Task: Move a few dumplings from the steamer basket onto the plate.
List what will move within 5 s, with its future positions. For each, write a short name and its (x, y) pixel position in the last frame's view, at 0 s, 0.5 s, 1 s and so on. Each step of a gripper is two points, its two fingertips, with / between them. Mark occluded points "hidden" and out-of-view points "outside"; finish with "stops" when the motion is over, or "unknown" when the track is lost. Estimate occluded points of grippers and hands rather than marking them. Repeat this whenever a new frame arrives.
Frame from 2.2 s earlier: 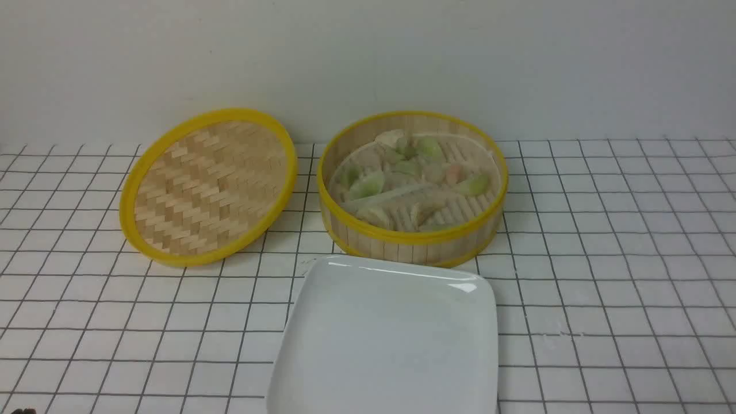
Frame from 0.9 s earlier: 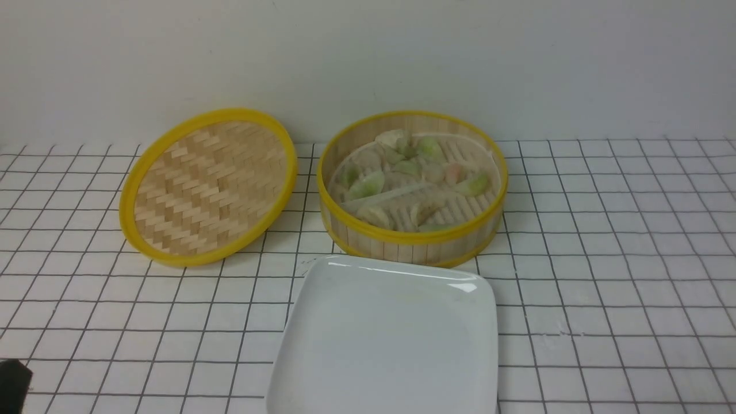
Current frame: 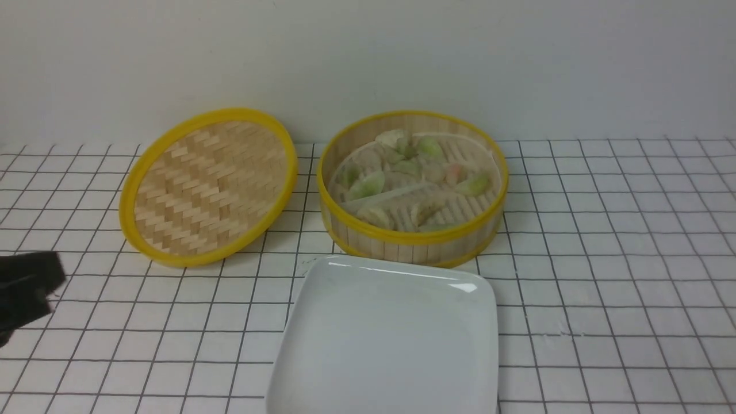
green dumpling: (367, 185) (367, 185) (367, 185) (367, 185) hidden hidden (375, 283) (355, 339) stops
robot's left gripper: (53, 268)/(53, 268) (241, 195)/(241, 195) (347, 158)/(354, 162) (361, 169)/(379, 180) (365, 181)/(378, 189) (366, 75)/(383, 80) (363, 299)/(380, 309) (378, 282)/(409, 301) (315, 209)/(315, 209) (190, 278)/(190, 278) (177, 315)/(177, 315)
robot's right gripper: outside outside (726, 306)/(727, 306) (727, 309)/(727, 308) (727, 309)/(727, 309) (725, 325)/(726, 325) (726, 320)/(727, 320) (684, 275)/(684, 275) (557, 157)/(558, 156) (428, 155)/(450, 145) (406, 210)/(438, 197)

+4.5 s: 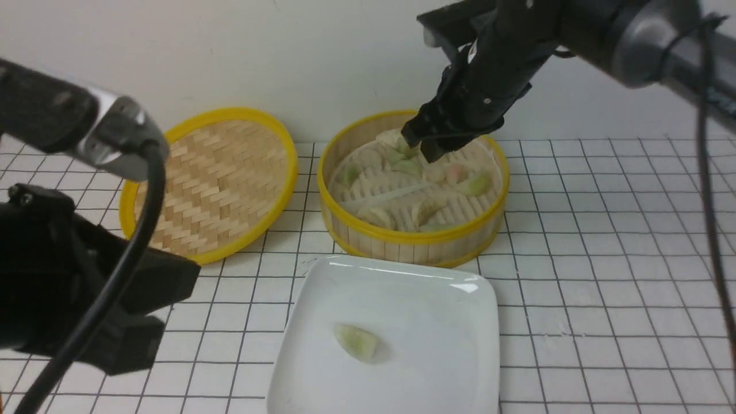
pale beige dumpling: (427, 212) (427, 212) (429, 189) (428, 177) (407, 303) (387, 302) (388, 300) (388, 300) (388, 300) (388, 300) hidden
green dumpling: (474, 185) (474, 185) (474, 185) (474, 185) hidden hidden (475, 184) (469, 164) (448, 173) (422, 259) (412, 331)
robot's left gripper: (190, 278)/(190, 278) (177, 315)/(177, 315) (176, 315)/(176, 315) (177, 313)/(177, 313) (177, 298)/(177, 298) (176, 299)/(176, 299) (176, 301)/(176, 301) (172, 312)/(172, 312) stops
robot's right gripper: (428, 155)/(450, 145) (406, 210)/(438, 197) (409, 171)/(435, 160) (409, 187)/(440, 178) (388, 302)/(416, 289) (400, 229)/(440, 210) (452, 180)/(486, 162) (460, 186)/(486, 172) (430, 116)/(461, 107) (404, 311)/(435, 293) (395, 303)/(443, 278)

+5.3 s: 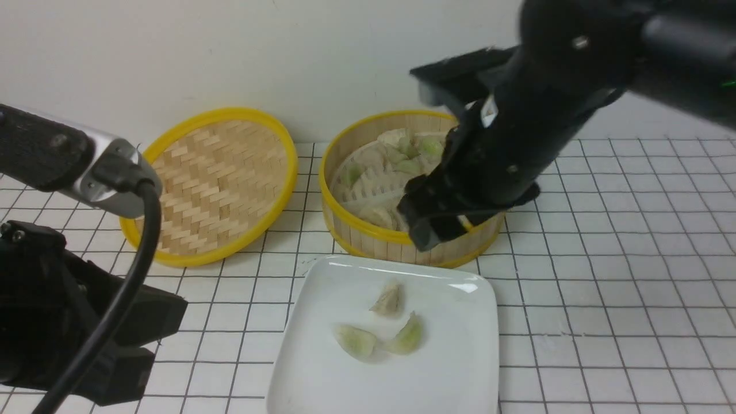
robot's left gripper: (175, 314)/(175, 314) (197, 216)/(197, 216) (233, 203)/(233, 203) (136, 163)/(136, 163) (123, 161)/(123, 161) (32, 356)/(32, 356) outside stops
robot's right gripper: (422, 239)/(468, 218) outside outside outside outside outside outside outside outside outside outside

